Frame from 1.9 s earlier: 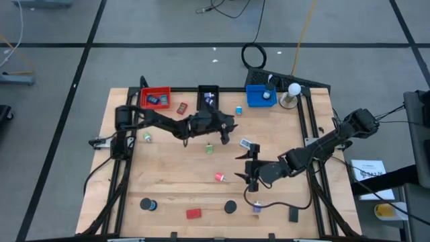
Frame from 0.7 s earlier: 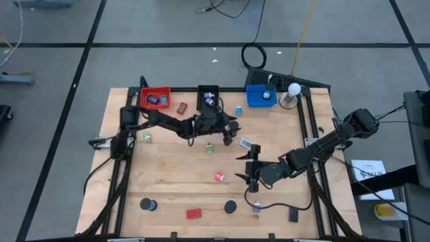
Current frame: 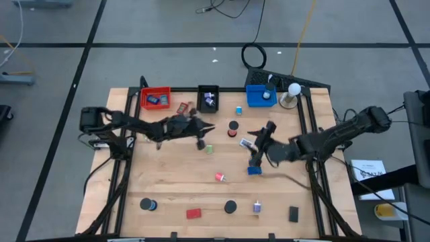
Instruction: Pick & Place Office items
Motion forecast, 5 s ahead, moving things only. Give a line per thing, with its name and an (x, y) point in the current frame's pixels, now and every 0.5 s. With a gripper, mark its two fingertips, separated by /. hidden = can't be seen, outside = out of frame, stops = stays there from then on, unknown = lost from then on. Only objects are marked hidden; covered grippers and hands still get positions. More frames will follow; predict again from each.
robot's left gripper: (215, 125)/(215, 127) (203, 130)/(203, 131) stops
robot's right gripper: (243, 145)/(248, 134) (245, 121)/(247, 118) (234, 124)/(241, 114) (230, 128)/(237, 116) (229, 127)/(234, 119) (237, 110)/(243, 104) (253, 84)/(259, 80) (252, 88)/(257, 83) (251, 90)/(256, 86) (252, 89)/(259, 83) (251, 84)/(259, 77)

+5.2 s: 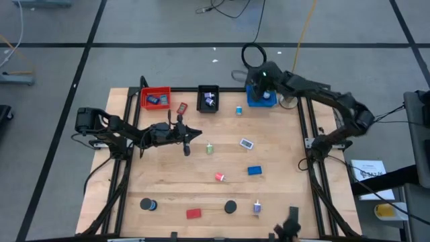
small red labelled eraser: (182, 108) (182, 108) (182, 108) (182, 108) (183, 108) (183, 108) (185, 109) (184, 108) (185, 109) (186, 114) (187, 119)
robot's left gripper: (202, 131)/(202, 133) (202, 132)/(202, 134) (199, 124)/(199, 125) (179, 114)/(182, 116) (178, 108)/(188, 114) (178, 109)/(187, 113) (181, 114)/(185, 117) (182, 109)/(189, 114) (182, 108)/(187, 112) (184, 109)/(188, 112) (187, 115)/(187, 115)
robot's right gripper: (252, 85)/(258, 79) (258, 104)/(259, 102) (255, 111)/(255, 111) stops

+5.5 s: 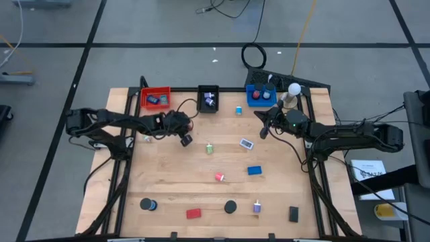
small red labelled eraser: (188, 125) (190, 131) (187, 134) (183, 130) (180, 130) (180, 132) (180, 131) (181, 131) (181, 130) hidden hidden
robot's left gripper: (189, 126)/(190, 128) (189, 129)/(193, 135) (186, 133)/(186, 133) (174, 132)/(176, 135) (171, 127)/(182, 132) (171, 130)/(183, 134) (173, 133)/(179, 136) (167, 131)/(179, 136) (173, 132)/(179, 135) (159, 116)/(165, 118) (152, 100)/(158, 102)

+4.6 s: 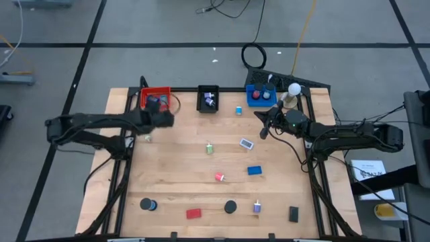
robot's left gripper: (155, 111)/(161, 112) (151, 99)/(157, 101) (159, 97)/(165, 98) (162, 96)/(171, 97) (160, 96)/(166, 98) (185, 118)/(186, 119) (174, 135)/(174, 136) (148, 133)/(155, 140) (141, 132)/(153, 139) (147, 135)/(155, 141) (156, 134)/(161, 142)

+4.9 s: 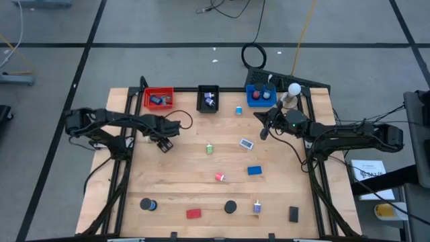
small green glue bottle: (148, 138) hidden hidden hidden hidden hidden hidden hidden (204, 106) stops
robot's left gripper: (155, 135)/(161, 142) (149, 134)/(153, 142) (145, 135)/(149, 144) (148, 135)/(150, 140) (178, 113)/(182, 118) (202, 93)/(205, 97) (202, 98)/(206, 100) (201, 99)/(207, 102) (200, 95)/(206, 99) (203, 102)/(203, 102) (204, 115)/(204, 115)

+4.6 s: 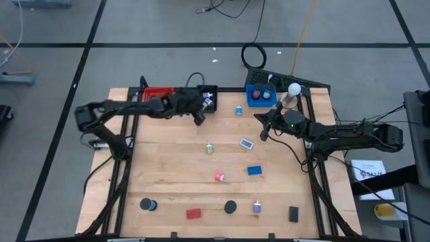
white labelled eraser: (247, 144) (247, 144) (247, 144) (247, 144) (247, 144) (247, 144) (247, 144) (247, 144) (247, 144) (235, 144) (227, 144)
robot's left gripper: (203, 105)/(203, 105) (203, 119)/(203, 120) (201, 127)/(201, 128) (205, 132)/(205, 132) (209, 136)/(209, 136) (209, 139)/(209, 139) (209, 138)/(209, 139) (209, 138)/(209, 139) (208, 136)/(209, 141) (216, 138)/(217, 146) (226, 142)/(227, 149)
robot's right gripper: (254, 115)/(254, 114) (254, 115)/(254, 114) (257, 122)/(257, 121) (261, 136)/(261, 136) (261, 158)/(261, 157) (253, 156)/(256, 147) (248, 149)/(254, 140) (247, 148)/(251, 140) (247, 148)/(249, 142) (236, 145)/(238, 138) (231, 148)/(233, 141)

